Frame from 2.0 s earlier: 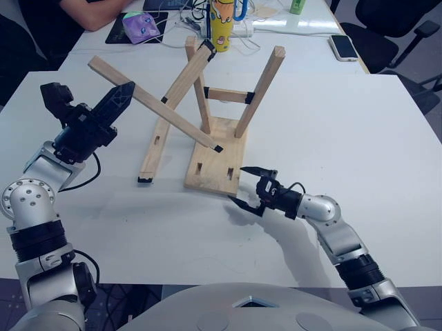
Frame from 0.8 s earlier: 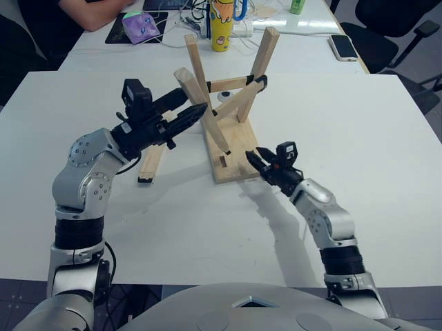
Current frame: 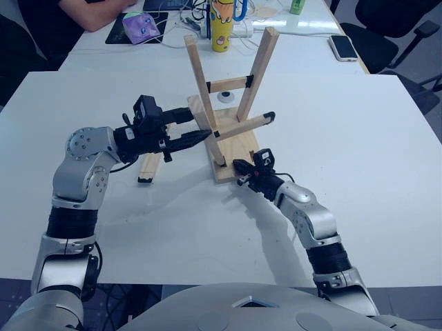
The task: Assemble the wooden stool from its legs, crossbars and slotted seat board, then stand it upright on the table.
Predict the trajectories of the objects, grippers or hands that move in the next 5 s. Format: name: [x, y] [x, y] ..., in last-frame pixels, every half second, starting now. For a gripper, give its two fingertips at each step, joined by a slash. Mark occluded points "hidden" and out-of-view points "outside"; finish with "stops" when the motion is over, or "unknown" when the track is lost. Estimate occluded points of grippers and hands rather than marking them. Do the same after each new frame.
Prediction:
wooden stool leg: [208, 132] [212, 138] [215, 136] [214, 136] [213, 136] [212, 136] [212, 136] [213, 135] [215, 134] [205, 134] [189, 132]
black-tipped wooden crossbar: [244, 126] [249, 135] [251, 134] [250, 134] [249, 134] [248, 134] [248, 134] [250, 134] [251, 134] [241, 135] [227, 138]
left gripper: [200, 112]/[212, 132] [206, 121]/[216, 142] [211, 119]/[220, 140] [230, 80]/[239, 95] [249, 41]/[257, 50] [233, 10]/[240, 14] [200, 19]/[207, 20] [179, 59]/[186, 60] [112, 92]/[127, 92] [128, 134]/[148, 134] [137, 149]/[154, 150]
right gripper: [233, 162]/[236, 159] [233, 161]/[237, 158] [234, 161]/[238, 158] [232, 159]/[236, 157] [230, 158]/[234, 155] [229, 157]/[232, 154] [229, 157]/[232, 154] [236, 158]/[239, 156] [256, 162]/[259, 159] [264, 168]/[268, 165] [251, 170]/[257, 166]

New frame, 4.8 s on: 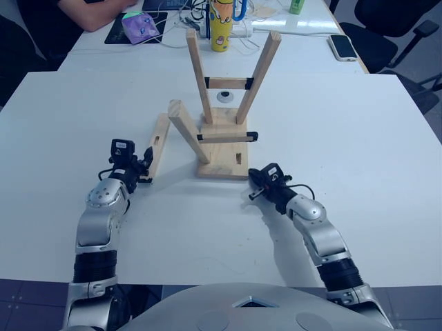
wooden stool leg: [155, 148] [155, 148] [139, 91] [123, 35] [252, 49] [283, 126] [262, 165] [265, 177] [262, 178] [292, 177] [319, 160]
left gripper: [133, 147]/[151, 146] [143, 153]/[158, 154] [128, 106]/[150, 107] [113, 60]/[141, 59] [208, 93]/[233, 112] [234, 156]/[249, 177] [223, 183]/[233, 201] [227, 192]/[236, 210] [224, 193]/[233, 210] [224, 178]/[233, 198] [229, 162]/[241, 184]
right gripper: [249, 170]/[251, 168] [253, 169]/[264, 163] [261, 161]/[274, 156] [268, 153]/[283, 150] [278, 145]/[292, 143] [288, 159]/[297, 152] [288, 161]/[291, 152] [290, 161]/[276, 156] [287, 160]/[279, 156] [316, 159]/[310, 156] [343, 142]/[338, 139]

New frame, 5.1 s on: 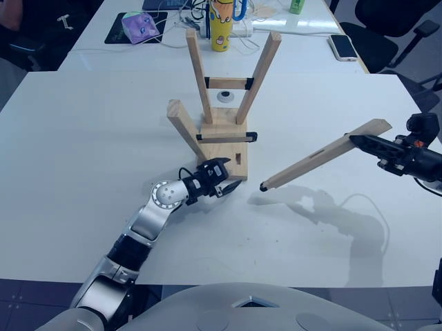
slotted wooden seat board: [223, 143] [222, 143] [218, 144] [217, 145] [217, 145] [216, 145] [214, 144] [213, 144] [217, 144] [218, 136] [215, 130]
wooden stool leg: [189, 132] [186, 132] [180, 133] [178, 133] [179, 133] [178, 133] [174, 132] [172, 130] [176, 128] [179, 118] [177, 113]
wooden stool leg: [325, 155] [317, 134] [291, 126] [273, 130] [263, 130] [254, 134] [248, 134] [245, 134] [248, 138] [250, 127] [248, 117]
wooden stool leg: [200, 77] [198, 77] [196, 77] [196, 77] [196, 78] [194, 79] [192, 78] [191, 78] [201, 77] [202, 69] [195, 64]
wooden stool leg: [259, 78] [257, 78] [255, 80] [255, 80] [256, 80] [253, 81] [250, 81] [249, 80] [259, 83] [258, 74] [251, 67]
black-tipped wooden crossbar: [227, 138] [225, 138] [219, 139] [218, 139] [219, 139] [216, 140] [212, 138] [210, 138] [213, 139] [215, 129] [214, 121]
black-tipped wooden crossbar: [229, 83] [227, 83] [225, 84] [225, 85] [225, 85] [223, 85] [221, 85] [220, 85] [230, 86] [230, 77] [223, 71]
left gripper: [231, 159]/[242, 181] [225, 161]/[234, 181] [218, 163]/[226, 184] [217, 163]/[225, 184] [217, 164]/[227, 184] [216, 164]/[227, 183] [214, 163]/[224, 182] [212, 162]/[223, 181] [215, 162]/[227, 180] [216, 153]/[230, 168] [214, 147]/[230, 160]
right gripper: [349, 137]/[344, 134] [340, 116]/[337, 112] [307, 113]/[307, 103] [283, 121]/[285, 107] [267, 125]/[268, 106] [252, 134]/[255, 114] [244, 131]/[248, 114] [240, 133]/[244, 115] [237, 148]/[245, 129] [257, 160]/[266, 143] [257, 113]/[263, 103]

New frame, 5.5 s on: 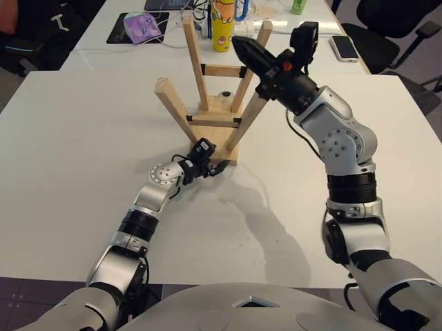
slotted wooden seat board: [215, 130] [215, 130] [215, 130] [215, 130] [215, 130] [217, 130] [217, 130] [217, 130] [217, 130] [219, 140] [229, 153]
wooden stool leg: [248, 117] [247, 117] [247, 117] [247, 117] [248, 116] [251, 112] [251, 113] [251, 116] [251, 116] [237, 135] [224, 155]
wooden stool leg: [196, 64] [195, 64] [195, 64] [195, 64] [195, 64] [195, 64] [195, 64] [194, 65] [193, 65] [213, 71] [242, 82]
wooden stool leg: [251, 67] [250, 67] [251, 67] [251, 67] [251, 67] [251, 67] [251, 67] [250, 67] [248, 66] [267, 85] [291, 112]
black-tipped wooden crossbar: [214, 121] [213, 120] [213, 120] [213, 120] [214, 120] [216, 118] [216, 119] [217, 121] [217, 121] [207, 130] [202, 138]
black-tipped wooden crossbar: [224, 71] [222, 71] [222, 71] [222, 71] [223, 71] [223, 71] [223, 71] [222, 71] [221, 71] [238, 83] [263, 102]
left gripper: [215, 147]/[230, 160] [213, 145]/[229, 157] [180, 144]/[195, 153] [128, 79]/[132, 79] [133, 75]/[136, 75] [138, 102]/[141, 102] [168, 158]/[171, 159] [176, 152]/[180, 153] [181, 159]/[184, 161] [178, 158]/[181, 160] [179, 153]/[182, 155]
right gripper: [232, 39]/[235, 37] [294, 22]/[298, 21] [295, 105]/[298, 104] [301, 76]/[304, 75] [296, 78]/[299, 77] [268, 112]/[271, 111] outside [240, 30]/[243, 28] [251, 105]/[253, 102] [229, 125]/[231, 121] [220, 147]/[223, 144]

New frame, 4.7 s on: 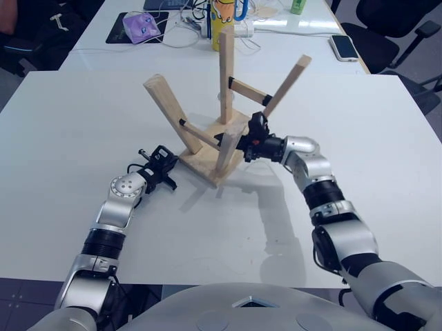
slotted wooden seat board: [220, 147] [234, 157] [240, 160] [244, 162] [239, 162] [234, 160] [231, 158] [231, 158] [232, 159] [232, 158] [229, 154]
wooden stool leg: [173, 114] [184, 114] [195, 109] [203, 104] [200, 103] [196, 100] [194, 97] [193, 97] [195, 97] [196, 95] [192, 110]
wooden stool leg: [228, 148] [222, 159] [213, 156] [206, 153] [199, 151] [189, 146] [184, 142] [183, 142] [187, 139] [189, 112] [184, 94]
wooden stool leg: [227, 76] [253, 87] [271, 94] [285, 100] [282, 100] [278, 100] [275, 99] [274, 98] [275, 99] [271, 99] [256, 109]
wooden stool leg: [280, 97] [298, 122] [305, 137] [310, 149] [303, 150] [293, 150] [286, 148] [286, 147] [291, 143] [294, 117] [276, 91]
black-tipped wooden crossbar: [202, 136] [202, 139] [206, 133] [208, 128] [204, 127] [198, 125] [194, 122] [194, 122] [195, 123] hidden hidden
black-tipped wooden crossbar: [250, 92] [271, 110] [282, 120] [290, 128] [285, 129] [278, 129] [273, 127] [273, 126] [276, 125] [277, 115] [262, 104]
left gripper: [175, 155]/[178, 158] [182, 151]/[185, 153] [175, 153]/[179, 154] [174, 160]/[178, 161] [184, 174]/[188, 175] [183, 173]/[187, 175] [173, 169]/[176, 170] [170, 165]/[174, 166] [182, 163]/[185, 165] [178, 159]/[181, 161] [172, 151]/[175, 153]
right gripper: [214, 137]/[216, 134] [224, 153]/[227, 150] [240, 170]/[242, 167] [270, 183]/[272, 181] [292, 177]/[295, 175] [280, 173]/[282, 170] [276, 171]/[279, 169] [276, 170]/[278, 168] [278, 171]/[281, 169] [281, 167]/[284, 164] [282, 155]/[285, 152]

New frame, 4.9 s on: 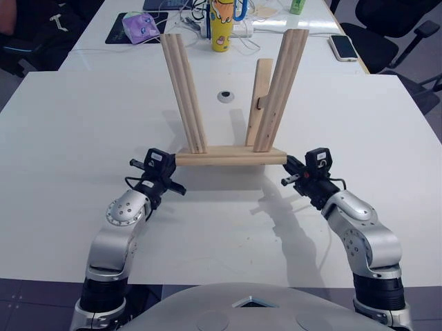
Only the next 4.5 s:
slotted wooden seat board: [231, 156] [224, 148] [225, 148] [226, 148] [225, 150] [227, 178] [233, 197] [239, 148] [236, 124] [235, 118]
wooden stool leg: [193, 103] [186, 134] [186, 134] [186, 134] [186, 136] [187, 158] [186, 174] [183, 177] [182, 172] [183, 169]
wooden stool leg: [184, 94] [183, 95] [182, 97] [182, 97] [182, 97] [182, 122] [181, 138] [182, 130] [188, 128] [191, 128]
wooden stool leg: [259, 104] [246, 130] [245, 129] [245, 128] [246, 129] [250, 153] [268, 171] [277, 176] [271, 179] [269, 180]
wooden stool leg: [280, 90] [259, 92] [258, 90] [257, 90] [258, 92] [264, 118] [276, 134] [280, 127] [272, 132] [269, 136]
black-tipped wooden crossbar: [265, 101] [249, 117] [249, 116] [248, 115] [249, 117] [254, 139] hidden hidden hidden hidden
left gripper: [173, 154]/[177, 156] [166, 139]/[170, 142] [137, 147]/[151, 159] [164, 143]/[174, 162] [177, 146]/[185, 162] [175, 175]/[184, 190] [164, 193]/[173, 209] [155, 151]/[161, 151] [149, 135]/[146, 125] [146, 194]/[141, 196]
right gripper: [283, 157]/[286, 154] [278, 145]/[280, 141] [294, 161]/[303, 152] [271, 157]/[283, 140] [261, 156]/[274, 138] [268, 184]/[280, 166] [293, 202]/[304, 185] [315, 139]/[321, 139] [311, 117]/[311, 128] [302, 187]/[297, 188]

